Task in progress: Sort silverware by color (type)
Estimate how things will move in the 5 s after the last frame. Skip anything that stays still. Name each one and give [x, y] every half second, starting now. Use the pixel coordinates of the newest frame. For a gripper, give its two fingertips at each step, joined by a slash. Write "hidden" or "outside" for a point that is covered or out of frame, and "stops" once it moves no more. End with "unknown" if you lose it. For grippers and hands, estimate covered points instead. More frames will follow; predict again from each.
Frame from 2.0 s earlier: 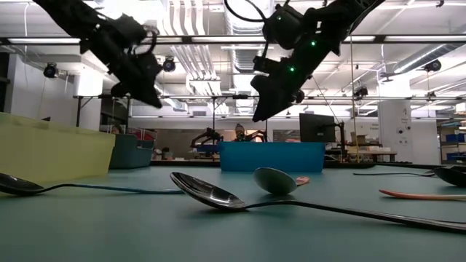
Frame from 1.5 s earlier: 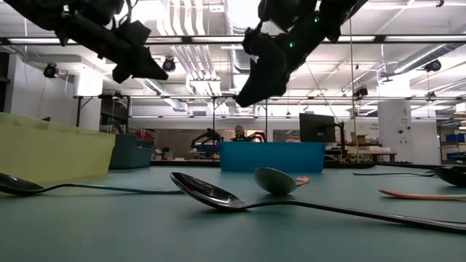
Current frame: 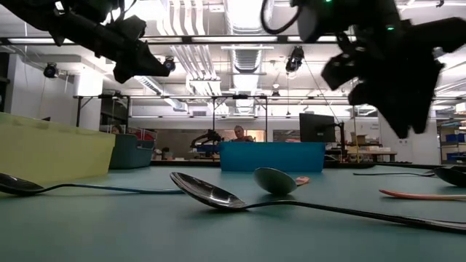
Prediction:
dark metal spoon: [456, 176] [456, 176] [456, 176] [449, 176] [441, 177] [346, 112] [279, 73] [246, 55] [243, 55] stops
robot's left gripper: [168, 74]/[168, 74] [168, 74]/[168, 74] [168, 73]/[168, 73] [168, 73]/[168, 73] [168, 73]/[168, 73] [176, 58]/[176, 58] [199, 41]/[199, 41] [212, 54]/[212, 52] [223, 65]/[225, 58] [236, 79]/[240, 72] [242, 78]/[243, 77]
robot's right gripper: [423, 132]/[409, 137] outside/[463, 148] outside outside outside [350, 122]/[350, 122] [264, 50]/[264, 50] [241, 53]/[241, 53] [240, 51]/[240, 51] [241, 46]/[241, 46] [242, 46]/[242, 47]

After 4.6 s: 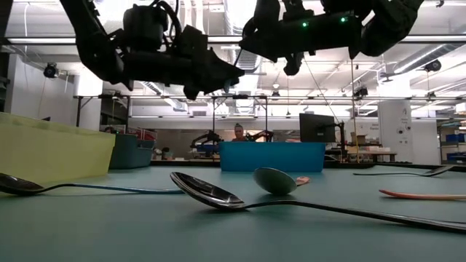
dark metal spoon: [240, 55] [240, 55] [240, 55] [239, 56] [235, 62] [233, 72] [226, 94] [214, 125] [201, 155] [197, 167] [197, 167]
robot's left gripper: [239, 80]/[243, 74] [242, 78]/[242, 78] [242, 79]/[242, 79] [241, 73]/[241, 73] [228, 67]/[228, 67] [219, 64]/[219, 64] [218, 71]/[218, 71] [197, 110]/[197, 110] [183, 125]/[183, 125] [187, 120]/[187, 120] [195, 104]/[195, 104]
robot's right gripper: [241, 45]/[241, 46] [242, 47]/[242, 47] [241, 49]/[242, 50] [239, 50]/[246, 57] [241, 62]/[249, 68] [248, 90]/[255, 93] [258, 110]/[264, 111] [248, 100]/[252, 102] [255, 95]/[258, 96] [256, 97]/[258, 98] [205, 117]/[206, 118]

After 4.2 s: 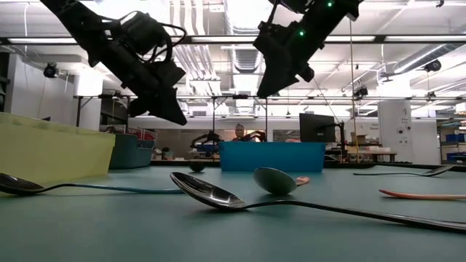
dark metal spoon: [197, 167] [197, 167] [197, 167] [197, 167] [201, 167] [206, 168] [208, 168] [224, 170] [250, 171] [259, 171] [259, 171]
robot's left gripper: [184, 124]/[184, 124] [192, 112]/[192, 112] [193, 97]/[193, 97] [173, 43]/[173, 43] [168, 39]/[168, 39] [168, 41]/[168, 41] [168, 41]/[168, 41] [169, 43]/[169, 43] [169, 43]/[169, 43] [169, 44]/[169, 44] [165, 50]/[165, 50]
robot's right gripper: [260, 96]/[262, 96] [231, 99]/[233, 100] [198, 130]/[200, 131] [191, 149]/[193, 150] [197, 160]/[198, 160] [211, 162]/[212, 161] [206, 137]/[208, 137] [222, 173]/[224, 173] [293, 140]/[293, 139] [256, 120]/[256, 120] [256, 148]/[260, 144]

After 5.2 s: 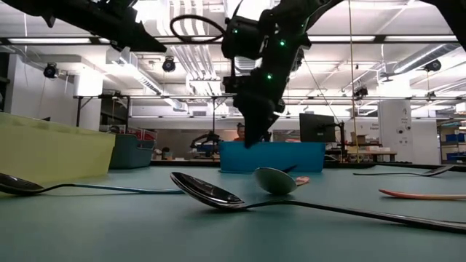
dark metal spoon: [259, 171] [258, 171] [256, 171] [259, 159] [264, 138] [269, 117] [267, 119] [261, 133] hidden hidden hidden
robot's right gripper: [249, 147]/[255, 143] [253, 169]/[258, 166] [254, 176]/[255, 175] [254, 164]/[254, 164] [264, 127]/[264, 127] [258, 109]/[258, 109] [262, 117]/[262, 117] [259, 136]/[259, 136] [260, 151]/[260, 151] stops

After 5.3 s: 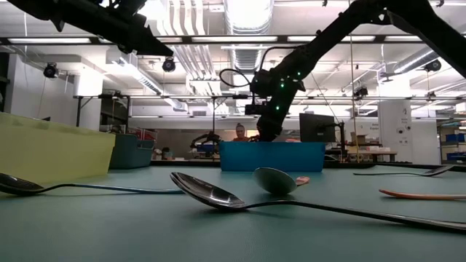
robot's left gripper: [172, 54]/[172, 54] [174, 59]/[174, 59] [177, 58]/[177, 58] [178, 45]/[178, 45] [176, 24]/[176, 24] [177, 7]/[177, 7] [179, 5]/[179, 5] [184, 10]/[184, 10] [196, 21]/[196, 21] stops
robot's right gripper: [258, 150]/[259, 149] [259, 111]/[260, 111] [264, 84]/[263, 85] [290, 98]/[289, 98] [332, 107]/[331, 108] [384, 84]/[382, 88] outside outside outside outside outside

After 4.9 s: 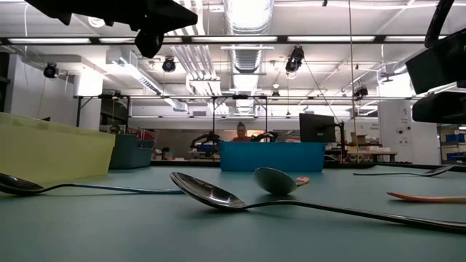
spoon with orange handle: [447, 199] [407, 145] [345, 120] [310, 106] [290, 103] [280, 94] [269, 96] [264, 92] [263, 93] [263, 92] [256, 102]
robot's left gripper: [196, 20]/[196, 20] [203, 19]/[203, 19] [224, 44]/[224, 34] [239, 71]/[240, 58] [264, 92]/[268, 81] [266, 94]/[271, 83] [266, 99]/[271, 89] [262, 106]/[268, 99] [264, 104]/[264, 103] [264, 100]/[264, 100] [255, 110]/[255, 110]
robot's right gripper: outside [455, 150]/[455, 149] [353, 121]/[353, 121] [320, 109]/[320, 109] [300, 105]/[300, 104] [289, 93]/[289, 93] [281, 86]/[281, 86] [277, 85]/[277, 85] [277, 85]/[277, 85] [281, 89]/[275, 81] [281, 87]/[275, 79]

